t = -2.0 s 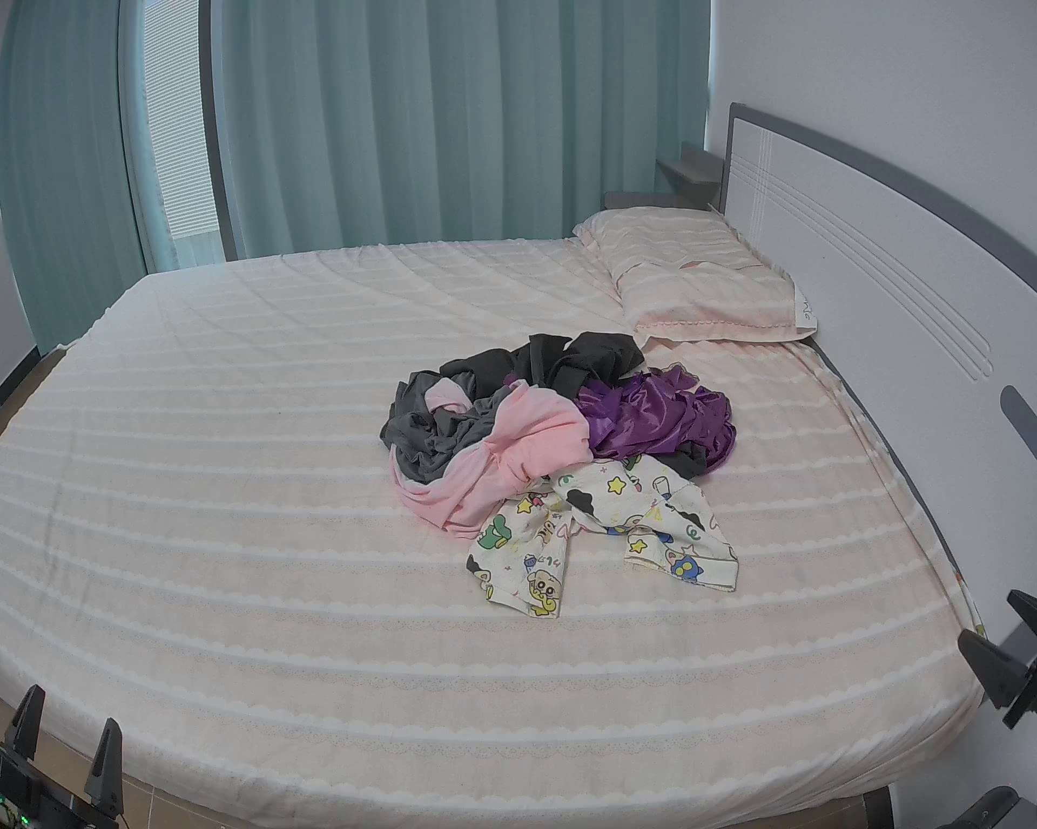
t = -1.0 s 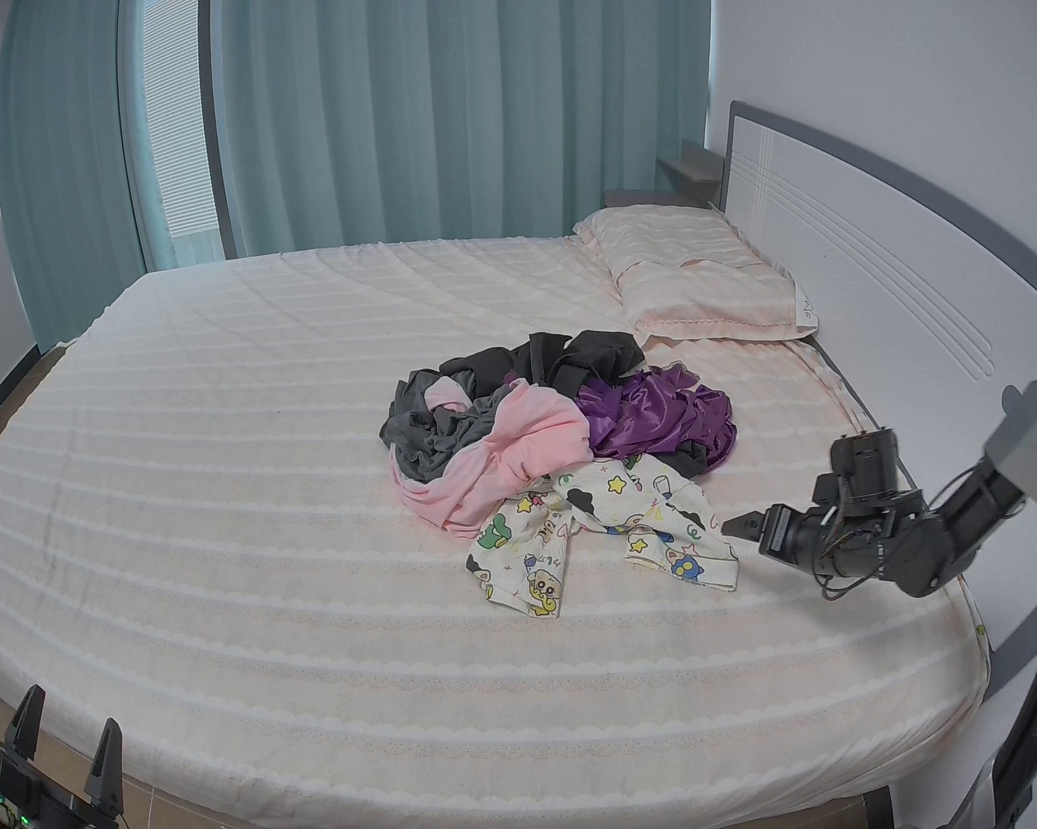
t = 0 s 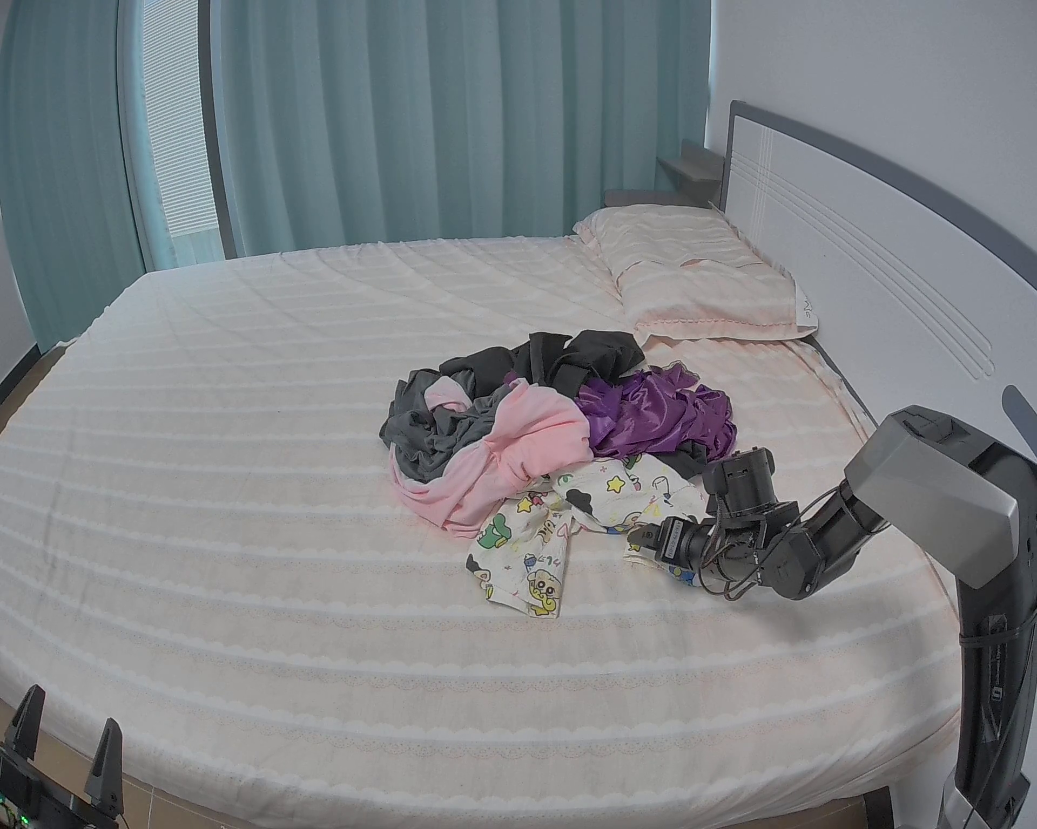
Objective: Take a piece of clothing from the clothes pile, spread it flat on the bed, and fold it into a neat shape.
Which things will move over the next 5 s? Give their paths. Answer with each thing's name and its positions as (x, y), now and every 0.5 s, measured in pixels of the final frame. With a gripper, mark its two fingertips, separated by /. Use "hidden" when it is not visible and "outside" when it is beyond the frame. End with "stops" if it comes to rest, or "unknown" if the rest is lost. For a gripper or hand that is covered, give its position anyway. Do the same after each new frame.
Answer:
cartoon print pajama shirt: (596, 521) (593, 521) (590, 525) (609, 533) (629, 541) (638, 537) (648, 533) (653, 529) (663, 521) (667, 525) (646, 544)
robot's left gripper: (41, 688)/(112, 721) (41, 688)/(112, 721) (41, 688)/(112, 721) (44, 688)/(116, 724) (60, 612)/(128, 686) (246, 596)/(317, 669) (409, 606)/(492, 641) (477, 598)/(559, 612) (479, 586)/(557, 593) (499, 600)/(503, 600) (450, 513)/(455, 512)
robot's right gripper: (635, 537)/(695, 557) (657, 549)/(662, 550) (684, 566)/(690, 568) (724, 595)/(729, 597) (771, 586)/(774, 587) (801, 531)/(802, 533) (811, 489)/(811, 492) (807, 477)/(807, 481) (810, 463)/(810, 468) (815, 466)/(815, 470) (789, 478)/(791, 482)

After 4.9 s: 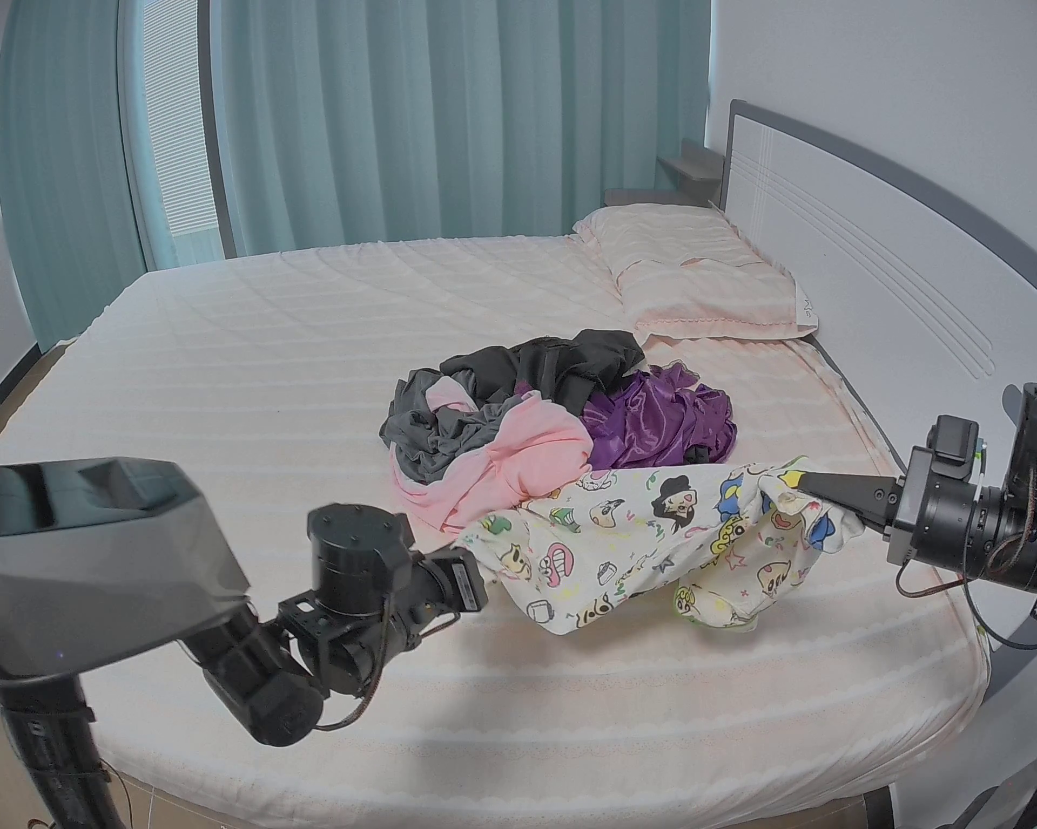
cartoon print pajama shirt: (651, 541) (622, 556) (593, 571) (564, 586) (564, 573) (564, 565) (569, 557) (579, 560) (589, 565) (595, 571) (598, 575)
robot's left gripper: (461, 543)/(466, 542) (394, 355)/(400, 352) (351, 426)/(356, 423) (377, 510)/(382, 507) (377, 525)/(382, 523) (365, 519)/(370, 516) (356, 511)/(361, 508) (351, 506)/(356, 503) (346, 502)/(351, 499) stops
robot's right gripper: (802, 480)/(803, 484) (765, 326)/(767, 332) (721, 411)/(724, 415) (687, 487)/(690, 490) (693, 501)/(697, 504) (704, 488)/(707, 492) (711, 476)/(714, 479) (715, 457)/(718, 461) stops

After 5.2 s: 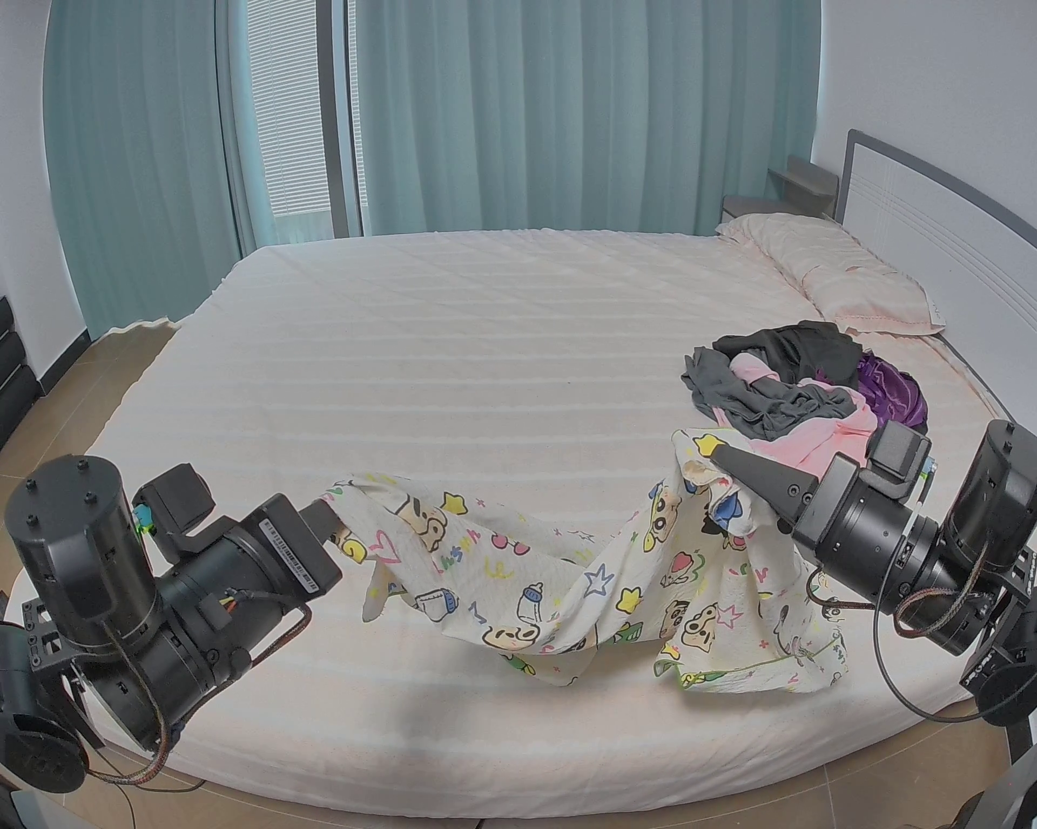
cartoon print pajama shirt: (599, 576) (611, 576) (622, 575) (671, 552) (655, 517) (644, 515) (638, 522) (627, 540) (607, 576) (599, 609) (593, 628)
robot's left gripper: (343, 498)/(348, 495) (346, 500)/(351, 497) (347, 508)/(352, 505) (280, 452)/(284, 448) (212, 302)/(216, 296) (322, 327)/(328, 323) (363, 333)/(369, 329) (386, 384)/(391, 381) (392, 431)/(396, 428) (396, 469)/(403, 465) (337, 479)/(393, 435)
robot's right gripper: (720, 452)/(722, 455) (744, 441)/(746, 445) (776, 452)/(778, 457) (963, 371)/(958, 376) (1016, 132)/(1012, 140) (847, 165)/(848, 173) (805, 188)/(807, 195) (772, 243)/(774, 249) (739, 325)/(742, 330) (719, 378)/(722, 382) (702, 356)/(738, 407)

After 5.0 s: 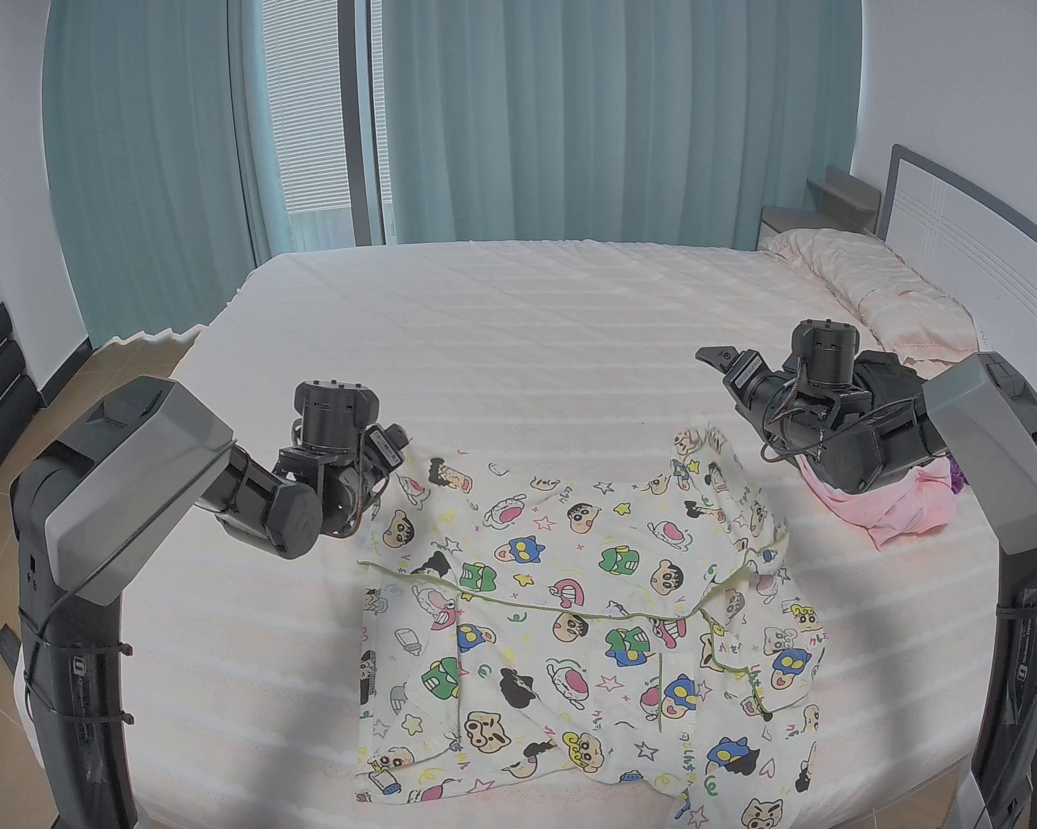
robot's left gripper: (337, 479)/(393, 435) (302, 499)/(357, 455) (299, 571)/(355, 518) (305, 575)/(361, 521) (304, 573)/(360, 518) (305, 576)/(361, 521) (309, 580)/(365, 526) (311, 580)/(367, 526) (311, 581)/(368, 527) (320, 589)/(379, 537) (322, 590)/(382, 538)
robot's right gripper: (702, 356)/(738, 407) (738, 397)/(771, 449) (783, 476)/(813, 530) (748, 494)/(787, 544) (768, 504)/(771, 507) (736, 493)/(754, 508) (719, 456)/(768, 505) (692, 503)/(746, 547) (701, 507)/(757, 548) (775, 555)/(828, 581) (769, 573)/(812, 597)

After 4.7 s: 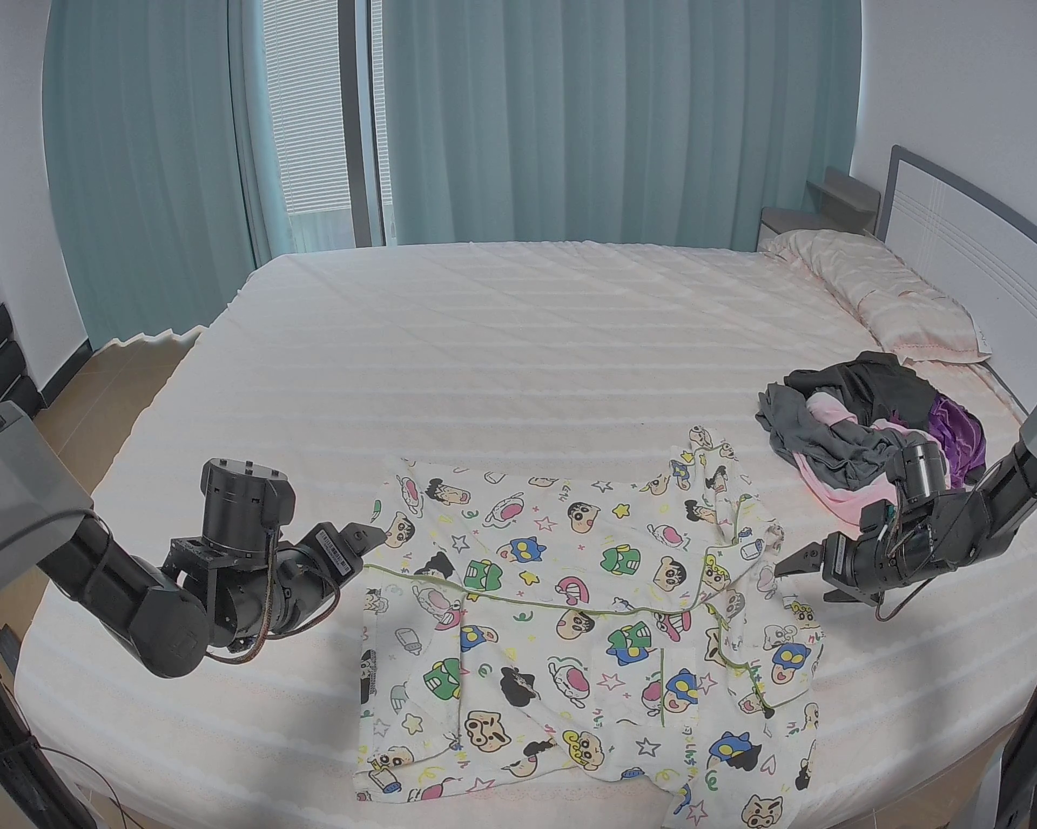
cartoon print pajama shirt: (593, 628) (593, 628) (594, 628) (597, 628) (603, 626) (607, 624) stops
robot's left gripper: (322, 590)/(381, 538) (322, 590)/(381, 538) (321, 588)/(381, 536) (323, 590)/(382, 537) (332, 598)/(392, 547) (335, 602)/(397, 551) (336, 603)/(397, 552) (344, 611)/(406, 560) (380, 643)/(443, 592) (405, 691)/(462, 631) (410, 707)/(469, 651)
robot's right gripper: (776, 572)/(825, 597) (767, 574)/(808, 598) (782, 594)/(793, 602) (813, 592)/(814, 593) (844, 585)/(846, 587) (857, 576)/(859, 577) (868, 570)/(870, 572) (863, 555)/(891, 585) (882, 524)/(908, 572) (833, 532)/(853, 594) (819, 547)/(842, 607)

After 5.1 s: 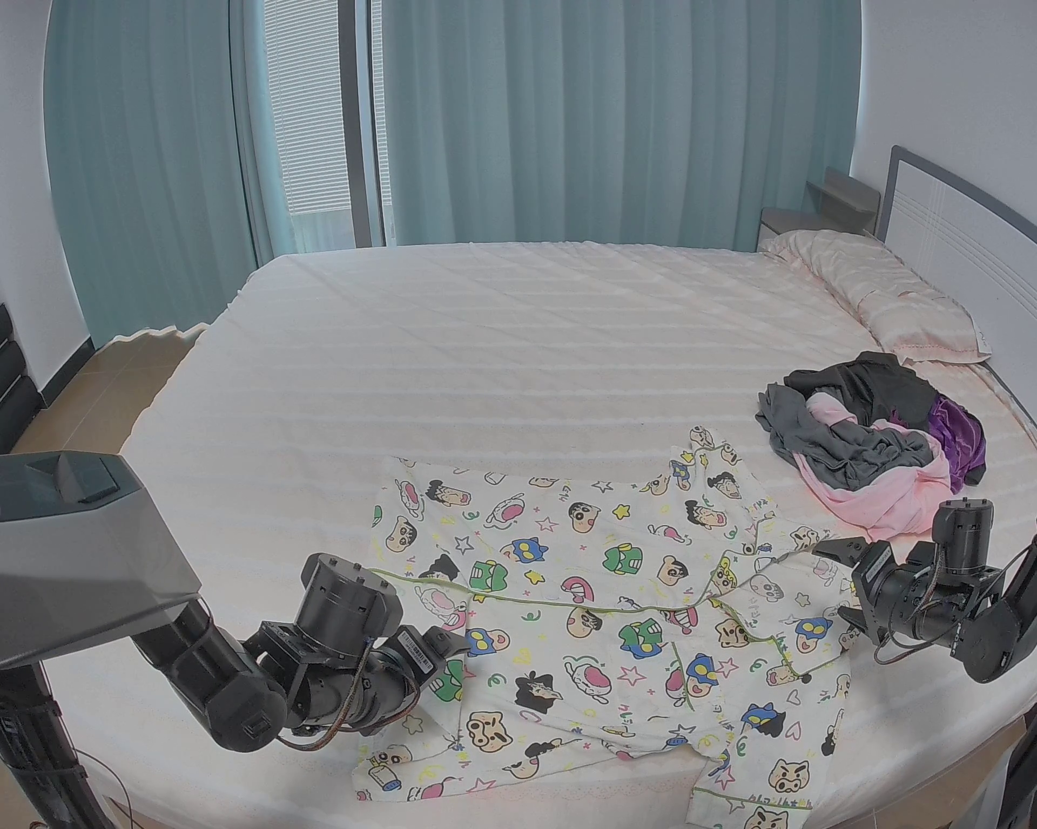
cartoon print pajama shirt: (612, 620) (612, 620) (609, 620) (606, 620) (604, 607) (603, 595) (601, 582) (599, 568) (597, 553) stops
robot's left gripper: (406, 702)/(465, 646) (420, 671)/(423, 668) (372, 620)/(376, 617) (349, 591)/(352, 588) (306, 606)/(354, 562) (293, 672)/(340, 620) (321, 721)/(372, 668) (336, 701)/(387, 647) (356, 701)/(412, 651) (373, 683)/(376, 680) (347, 676)/(350, 673)
robot's right gripper: (818, 549)/(841, 608) (817, 550)/(841, 610) (816, 549)/(840, 609) (816, 549)/(840, 608) (815, 550)/(840, 609) (808, 567)/(841, 619) (805, 574)/(839, 624) (802, 577)/(837, 626) (799, 579)/(834, 628) (798, 596)/(838, 638) (782, 679)/(834, 699)

